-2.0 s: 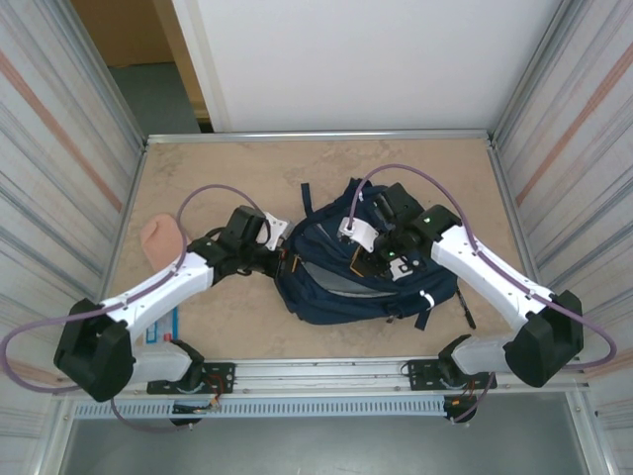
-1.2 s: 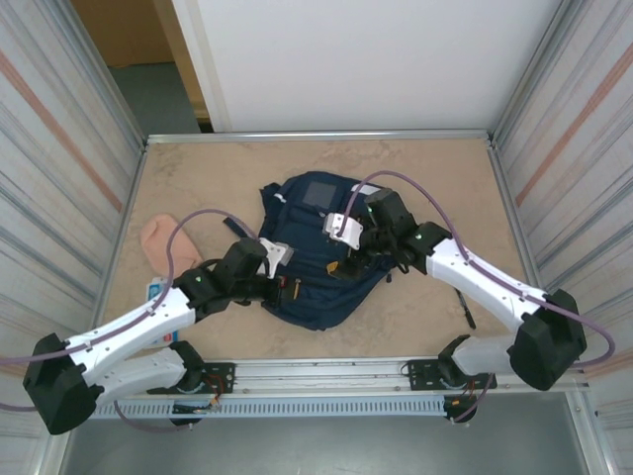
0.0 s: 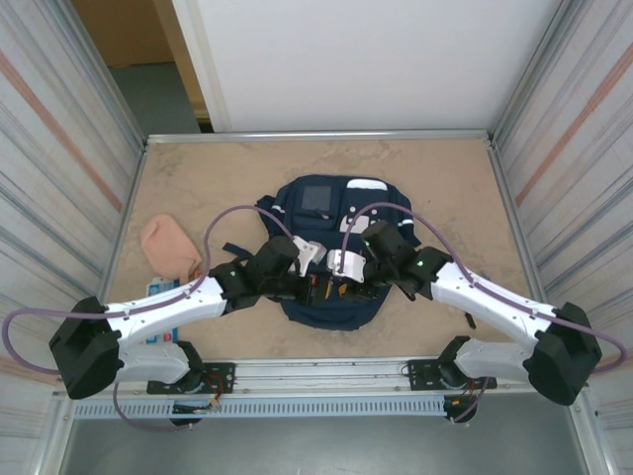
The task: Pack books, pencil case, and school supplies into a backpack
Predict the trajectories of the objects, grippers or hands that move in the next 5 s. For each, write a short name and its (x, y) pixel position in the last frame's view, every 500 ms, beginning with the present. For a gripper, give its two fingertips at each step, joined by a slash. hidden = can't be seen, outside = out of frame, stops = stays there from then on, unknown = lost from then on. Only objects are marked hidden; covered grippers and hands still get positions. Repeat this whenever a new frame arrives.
navy blue backpack: (336, 247) (336, 247) (343, 252) (350, 256) (346, 258) (339, 259) (333, 259) stops
pink fabric pencil case: (170, 248) (170, 248) (170, 248) (170, 248) (170, 248) (170, 248) (170, 248) (170, 248) (170, 248) (174, 247) (185, 244)
robot's left gripper: (317, 272)/(317, 272) (286, 261)/(286, 261) (313, 284)/(314, 284) (330, 283)/(331, 283) (314, 271)/(315, 271) (265, 244)/(265, 244) (252, 233)/(257, 232) (208, 237)/(235, 225) (159, 291)/(183, 263) (155, 263)/(178, 247) (176, 257)/(180, 254)
robot's right gripper: (340, 287)/(342, 269) (345, 275)/(345, 274) (353, 301)/(352, 284) (353, 306)/(352, 287) (351, 291)/(351, 289) (354, 300)/(353, 299) (346, 319)/(343, 284) (325, 283)/(347, 248) (309, 291)/(333, 264) (305, 295)/(330, 269) (287, 291)/(310, 266)

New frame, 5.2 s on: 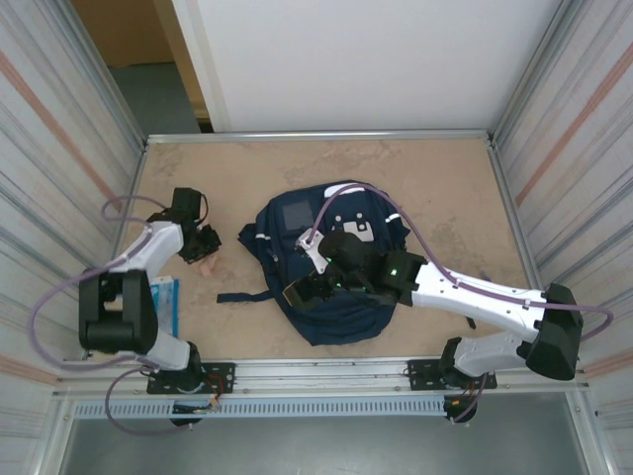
pink fabric pencil case: (188, 242) (269, 208) (332, 231) (362, 248) (368, 248) (390, 239) (406, 240) (422, 241) (426, 243) (403, 246) (372, 248)
robot's left gripper: (185, 251)/(189, 249) (252, 218)/(254, 217) (312, 240)/(313, 240) (329, 257)/(331, 258) (307, 243)/(324, 253) (291, 252)/(307, 262) (294, 261)/(303, 282) (304, 264)/(312, 292) (310, 273)/(315, 294) (304, 241)/(304, 242) (296, 212)/(297, 213)
robot's right gripper: (288, 288)/(313, 263) (324, 231)/(356, 226) (351, 221)/(375, 225) (350, 233)/(370, 249) (374, 237)/(375, 238) (391, 234)/(393, 233) (418, 232)/(420, 231) (429, 237)/(431, 236) (428, 242)/(430, 241) (400, 255)/(401, 254) (351, 286)/(351, 284)

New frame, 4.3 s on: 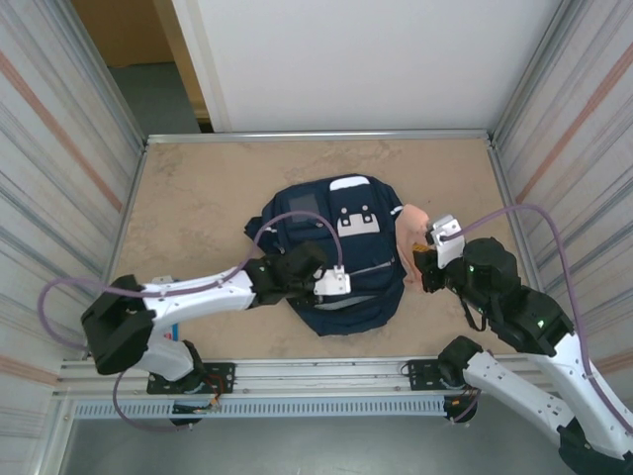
navy blue backpack: (334, 252) (334, 255) (333, 258) (333, 259) (333, 259) (332, 259) (332, 259) (321, 244) (311, 227) (302, 210) (297, 200)
pink fabric pencil case: (413, 245) (382, 247) (351, 249) (337, 243) (334, 243) (333, 243) (331, 239) hidden hidden hidden hidden
robot's left gripper: (312, 265)/(313, 267) (292, 209)/(293, 210) (297, 211)/(298, 212) (299, 207)/(300, 208) (296, 204)/(298, 205) (297, 204)/(298, 205) (298, 204)/(299, 205) (298, 203)/(300, 204) (291, 208)/(292, 208) (284, 201)/(295, 205) (195, 232)/(214, 224)
robot's right gripper: (415, 244)/(416, 243) (371, 284)/(371, 282) (336, 264)/(336, 262) (334, 237)/(333, 234) (332, 260)/(333, 242) (345, 279)/(355, 271) (332, 253)/(341, 251) (317, 232)/(325, 230) (323, 244)/(336, 240) (358, 238)/(377, 232) (362, 226)/(384, 227)

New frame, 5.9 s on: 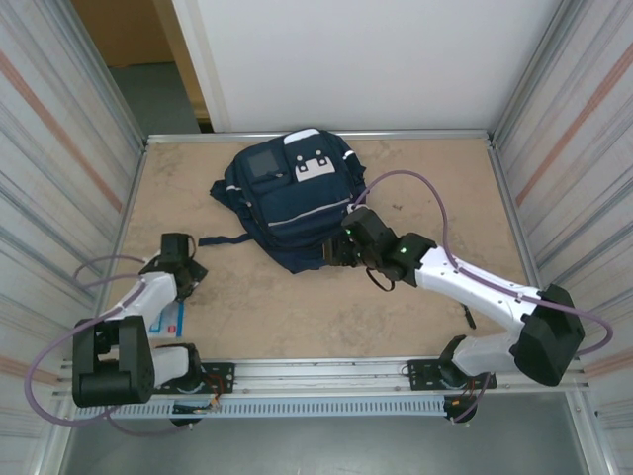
blue and white stationery pack: (168, 305) hidden (261, 305) (261, 305) (261, 305) (260, 305) (260, 305) (271, 301) (330, 280) (330, 314) (334, 308)
robot's left gripper: (164, 292)/(175, 275) (248, 289)/(264, 277) (308, 293)/(327, 286) (215, 294)/(226, 285) (225, 300)/(231, 295) (227, 300)/(233, 295) (227, 301)/(233, 296) (220, 254)/(234, 242) (296, 257)/(305, 267) (310, 270)/(318, 290) (327, 281)/(329, 307)
robot's right gripper: (330, 247)/(353, 245) (325, 252)/(349, 247) (342, 259)/(366, 258) (297, 298)/(313, 300) (288, 306)/(302, 312) (281, 305)/(291, 311) (287, 299)/(288, 299) (277, 290)/(277, 289) (341, 264)/(342, 263) (345, 302)/(345, 301) (349, 297)/(349, 296)

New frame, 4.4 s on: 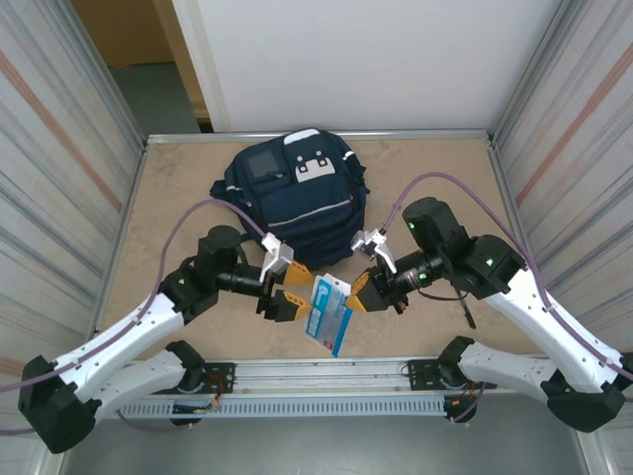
navy blue backpack: (297, 200) (297, 200) (297, 200) (297, 200) (297, 200) (297, 200) (297, 200) (297, 200) (298, 202) (303, 209) (317, 227)
blue and white stationery pack: (329, 315) (333, 309) (334, 299) (337, 280) (341, 268) (348, 265) (370, 255) (384, 255) (380, 262) (370, 264) (356, 250)
robot's left gripper: (305, 265)/(314, 285) (325, 280)/(328, 305) (333, 290)/(334, 293) (329, 264)/(329, 266) (340, 257)/(340, 258) (338, 254)/(340, 259) (285, 229)/(299, 238) (275, 217)/(294, 230) (282, 217)/(289, 224) (290, 205)/(291, 206) (307, 207)/(308, 208)
robot's right gripper: (346, 300)/(346, 299) (349, 297)/(349, 296) (355, 287)/(356, 279) (347, 283)/(354, 262) (342, 263)/(345, 253) (349, 258)/(349, 257) (371, 236)/(372, 236) (389, 244)/(389, 244) (384, 247)/(384, 248) (372, 255)/(372, 255) (367, 235)/(367, 236)

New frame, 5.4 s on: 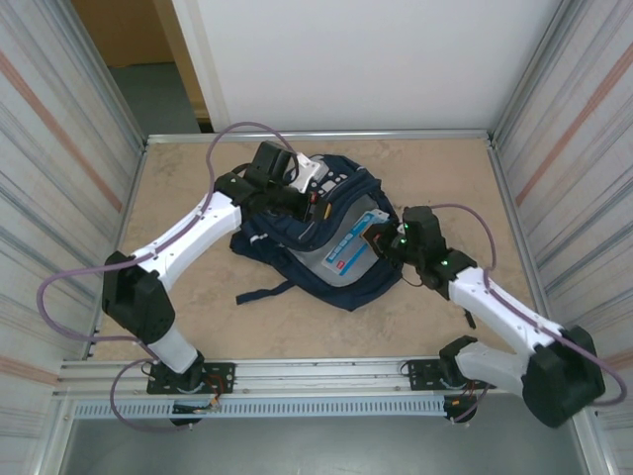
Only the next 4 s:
navy blue backpack: (321, 231) (330, 239) (330, 240) (330, 240) (330, 241) (329, 241) (326, 243) (312, 251) (311, 251)
blue and white stationery pack: (354, 242) (336, 230) hidden hidden hidden hidden hidden hidden hidden
robot's left gripper: (313, 202)/(314, 202) (320, 199)/(321, 199) (318, 199)/(318, 199) (314, 200)/(316, 200) (270, 227)/(286, 226) (248, 239)/(265, 236) (243, 258)/(258, 255) (265, 280)/(283, 283) (271, 266)/(282, 288)
robot's right gripper: (364, 232)/(364, 232) (340, 217)/(340, 217) (325, 219)/(331, 228) (353, 221)/(365, 232) (387, 237)/(404, 243) (349, 263)/(367, 264) (351, 251)/(366, 254) (337, 227)/(350, 230) (358, 247)/(374, 250)

